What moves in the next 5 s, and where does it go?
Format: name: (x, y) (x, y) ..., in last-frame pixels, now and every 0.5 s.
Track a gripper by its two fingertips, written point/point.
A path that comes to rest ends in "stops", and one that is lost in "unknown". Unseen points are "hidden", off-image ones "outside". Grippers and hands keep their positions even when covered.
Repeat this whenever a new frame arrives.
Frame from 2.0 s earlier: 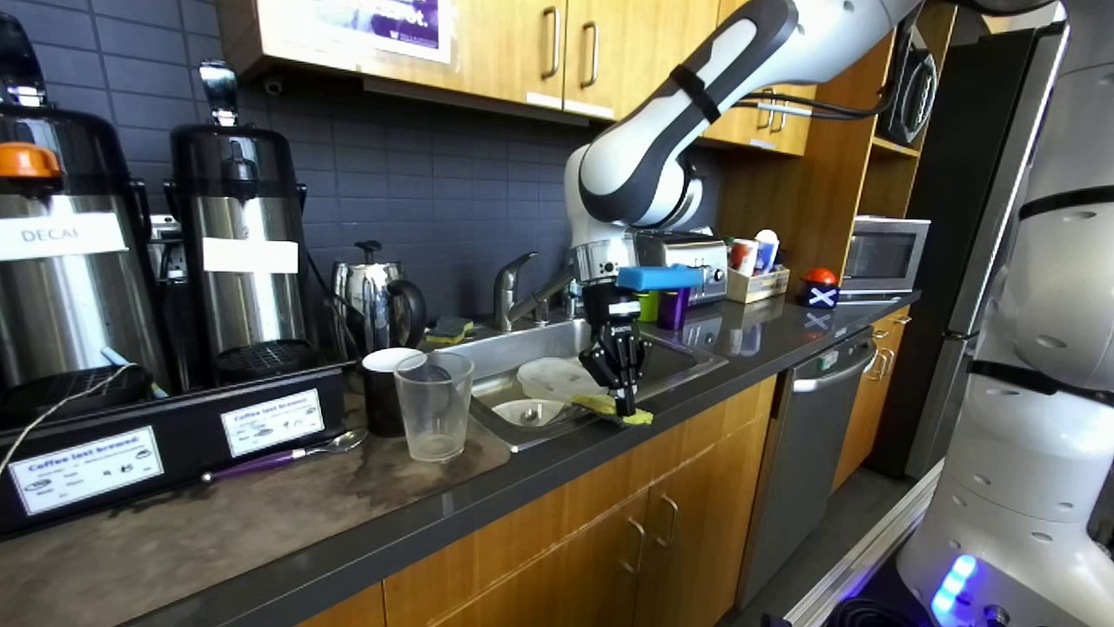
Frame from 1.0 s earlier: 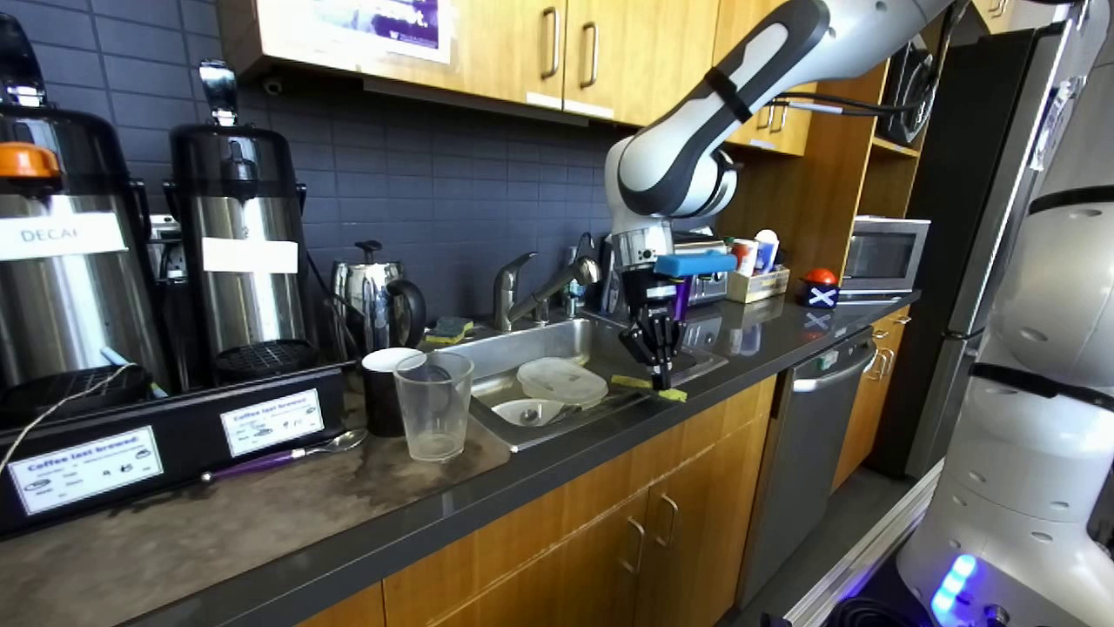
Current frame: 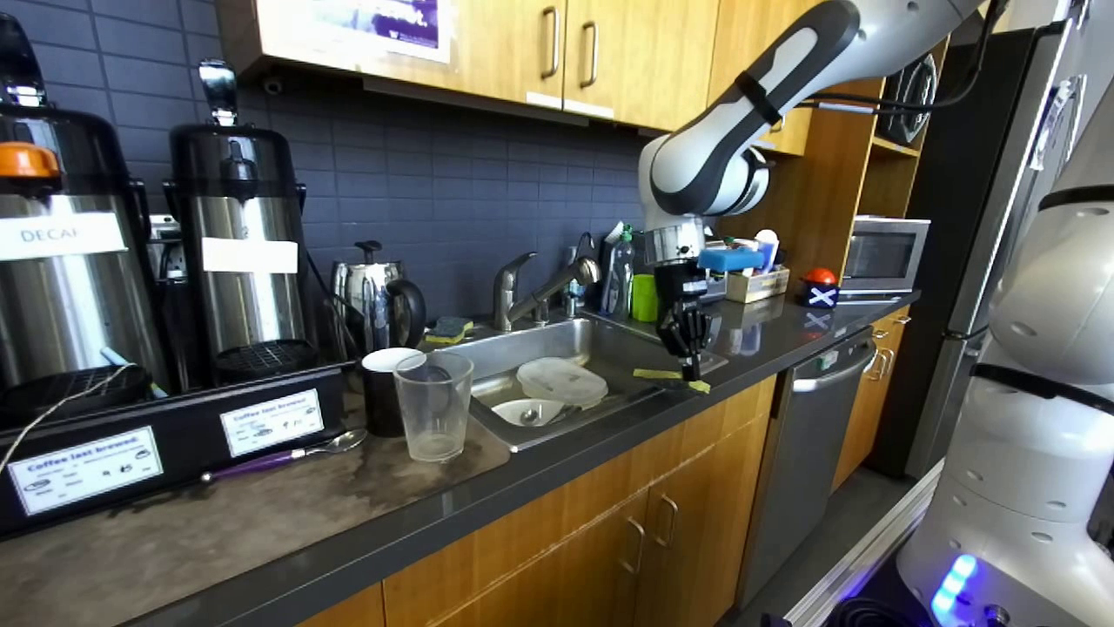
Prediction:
yellow sponge cloth: (674, 378) (685, 376) (693, 372) (709, 367) (710, 366) (676, 377) (636, 388) (598, 397) (571, 406) (548, 413) (527, 416)
gripper: (691, 380)/(690, 381) (705, 380)/(704, 381) (713, 378)/(713, 379) (730, 372)/(729, 373) (731, 371)/(730, 371) (694, 383)/(694, 384) (654, 406)/(654, 407) (614, 413)/(613, 414) (586, 422)/(586, 423) (560, 420)/(560, 421) (531, 428)/(531, 429)

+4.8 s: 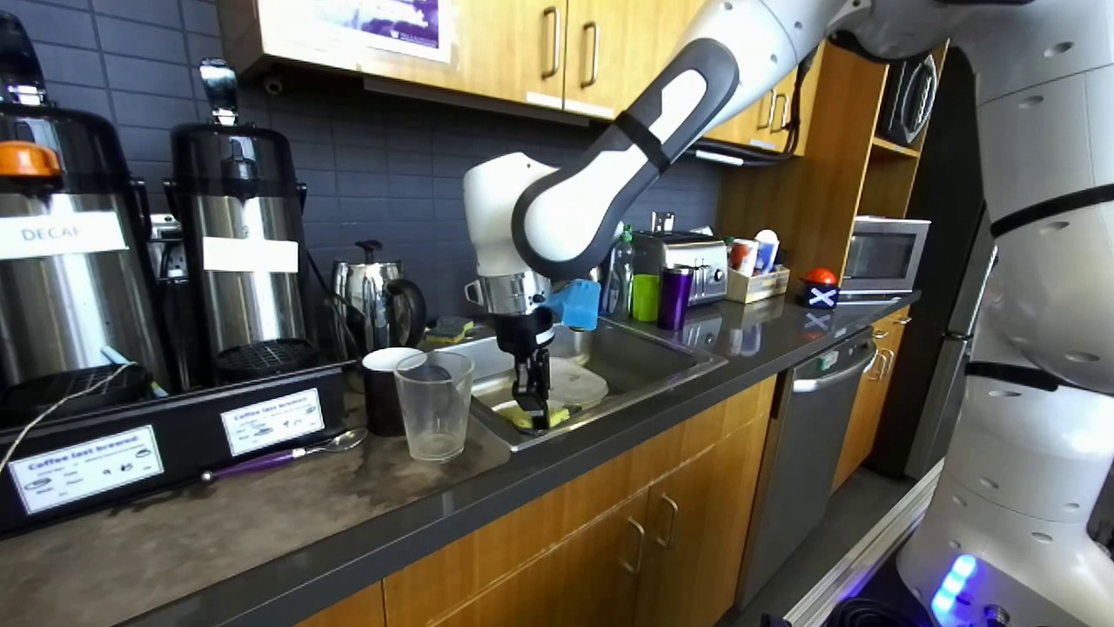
yellow sponge cloth: (534, 416) (517, 420) stops
gripper: (541, 425)/(541, 426) (522, 434)/(522, 435) (516, 443)/(516, 444) (512, 446)/(512, 447) (515, 442)/(503, 455) (515, 418)/(489, 440) (525, 390)/(495, 410) (571, 352)/(543, 372) (612, 319)/(587, 338) (638, 306)/(613, 326) (666, 299)/(638, 317)

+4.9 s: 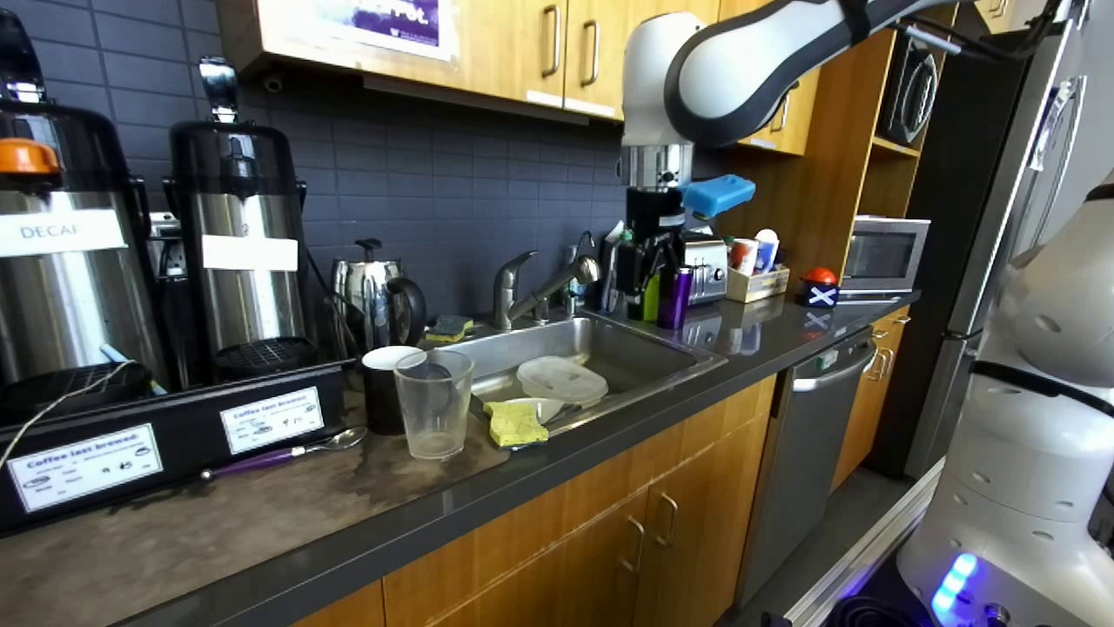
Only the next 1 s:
gripper: (663, 301)/(634, 320) (689, 286)/(659, 302) (703, 279)/(671, 294)

